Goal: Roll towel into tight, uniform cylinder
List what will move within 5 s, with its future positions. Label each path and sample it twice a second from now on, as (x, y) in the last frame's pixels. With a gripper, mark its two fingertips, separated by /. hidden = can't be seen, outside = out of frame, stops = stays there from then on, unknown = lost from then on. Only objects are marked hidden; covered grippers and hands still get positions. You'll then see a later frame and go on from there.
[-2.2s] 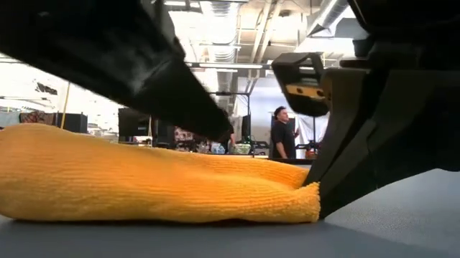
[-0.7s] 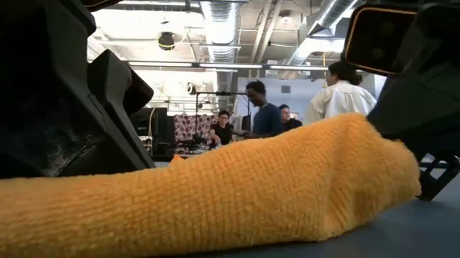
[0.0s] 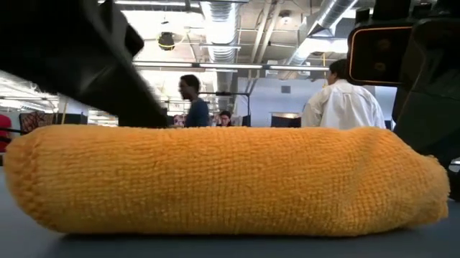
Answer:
orange towel: (224, 181) (224, 181) (234, 186) (242, 194) (248, 190) (250, 190) (249, 189) (238, 188) (237, 189) (242, 192) (255, 191)
left gripper: (162, 135)/(168, 125) (234, 82)/(240, 73) (255, 162)/(259, 155) (244, 185)/(250, 176) (252, 189)/(259, 179) (252, 192)/(259, 183) (251, 191)/(256, 183) (239, 172)/(245, 166) (235, 168)/(240, 163) (236, 172)/(241, 168) (234, 180)/(239, 176)
right gripper: (392, 159)/(410, 172) (390, 159)/(408, 172) (390, 159)/(408, 172) (438, 176)/(456, 186) outside outside (377, 134)/(407, 157) (380, 179)/(406, 194) (381, 196)/(406, 209) (381, 195)/(407, 208) (418, 162)/(451, 162)

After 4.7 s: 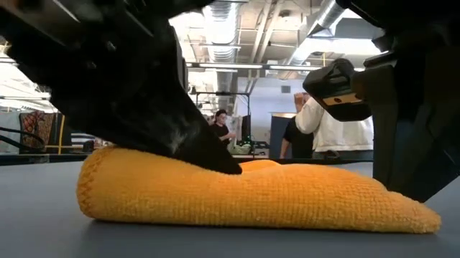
orange towel: (244, 193) (256, 191) (257, 191) (253, 193) (245, 195) (241, 200) (241, 211) (244, 212) (250, 211) (252, 205) (267, 183)
left gripper: (236, 174)/(241, 171) (235, 180)/(239, 177) (236, 182)/(240, 178) (235, 183)/(239, 179) (232, 183)/(237, 179) (228, 185)/(232, 181) (220, 191)/(226, 186) (205, 182)/(211, 178) (201, 178)/(207, 174) (194, 175)/(200, 171) (178, 151)/(184, 146)
right gripper: (381, 195)/(407, 208) (421, 165)/(455, 166) (404, 151)/(459, 172) (365, 140)/(446, 193) (361, 169)/(414, 214) (390, 182)/(414, 206) (442, 206)/(452, 225) (459, 214)/(459, 232) (459, 212)/(459, 230) (459, 191)/(459, 206) (445, 158)/(459, 173)

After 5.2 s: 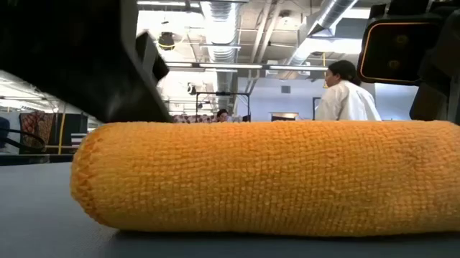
orange towel: (277, 178) (279, 178) (280, 182) (282, 186) (284, 184) (286, 182) (290, 182) (295, 184) (295, 186) (292, 188) (287, 191)
left gripper: (171, 137)/(178, 131) (259, 44)/(266, 34) (258, 103)/(264, 95) (257, 161)/(262, 156) (247, 162)/(252, 157) (237, 162)/(243, 158) (236, 162)/(241, 159) (244, 162)/(249, 158) (236, 163)/(241, 158) (222, 164)/(229, 160) (205, 166)/(215, 162)
right gripper: (440, 154)/(459, 168) (435, 154)/(455, 168) (429, 155)/(448, 168) (424, 156)/(442, 168) outside outside outside (393, 92)/(455, 140) (387, 131)/(429, 161) (394, 159)/(420, 179) (410, 179)/(424, 195)

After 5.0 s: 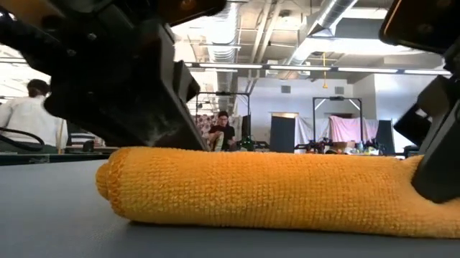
orange towel: (287, 191) (287, 182) (287, 181) (291, 188) (296, 192) (300, 190) (302, 188) (301, 188) (301, 188) (300, 189) (299, 192)
left gripper: (205, 166)/(215, 162) (265, 71)/(273, 63) (300, 102)/(308, 93) (301, 165)/(307, 159) (299, 179)/(304, 175) (301, 183)/(306, 178) stops
right gripper: (410, 179)/(424, 195) (409, 177)/(423, 195) (408, 176)/(423, 195) (407, 178)/(421, 196) (419, 170)/(432, 187) outside (442, 77)/(459, 129) (425, 96)/(459, 143) (395, 128)/(458, 167) (383, 140)/(444, 178) (379, 158)/(436, 193)

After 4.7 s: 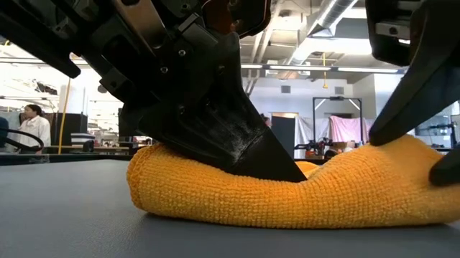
orange towel: (300, 189) (298, 194) (298, 194) (295, 181) (298, 181) (313, 180) (331, 180) (336, 178) (338, 181) (343, 183) (347, 186)
left gripper: (303, 183)/(308, 179) (303, 183)/(308, 178) (300, 181)/(305, 177) (268, 136)/(274, 129) (257, 140)/(263, 133) (237, 157)/(243, 152) (244, 145)/(250, 140) (312, 67)/(319, 56) (321, 145)/(328, 135) (317, 150)/(323, 143) (312, 156)/(317, 151)
right gripper: (373, 141)/(433, 178) (383, 170)/(438, 204) (395, 181)/(424, 200) (405, 182)/(426, 198) (424, 181)/(443, 196) (448, 162)/(459, 176) (459, 165)/(459, 179) (459, 165)/(459, 179) (459, 165)/(459, 179) (459, 170)/(459, 184) (459, 175)/(459, 190)

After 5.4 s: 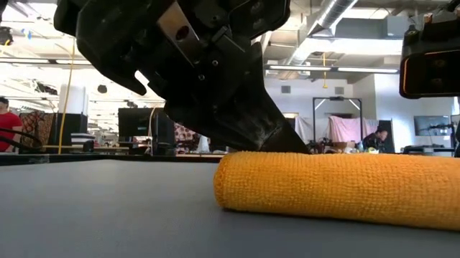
orange towel: (351, 188) (347, 192) (348, 192) (349, 192) (349, 192) (348, 192) (343, 183) (337, 182) (341, 181) (345, 181) (349, 181)
left gripper: (308, 160)/(313, 156) (302, 165)/(306, 162) (306, 172)/(310, 169) (305, 172)/(309, 169) (305, 172)/(310, 169) (304, 165)/(309, 162) (298, 124)/(304, 117) (308, 149)/(314, 140) (298, 147)/(305, 139) (289, 146)/(296, 138) (281, 145)/(287, 137)
right gripper: (459, 179)/(459, 193) (443, 176)/(459, 193) (459, 152)/(459, 170) outside outside (459, 167)/(459, 198) (459, 182)/(459, 204) (450, 176)/(459, 199) (453, 178)/(459, 200) (457, 181)/(459, 200) (459, 183)/(459, 201)

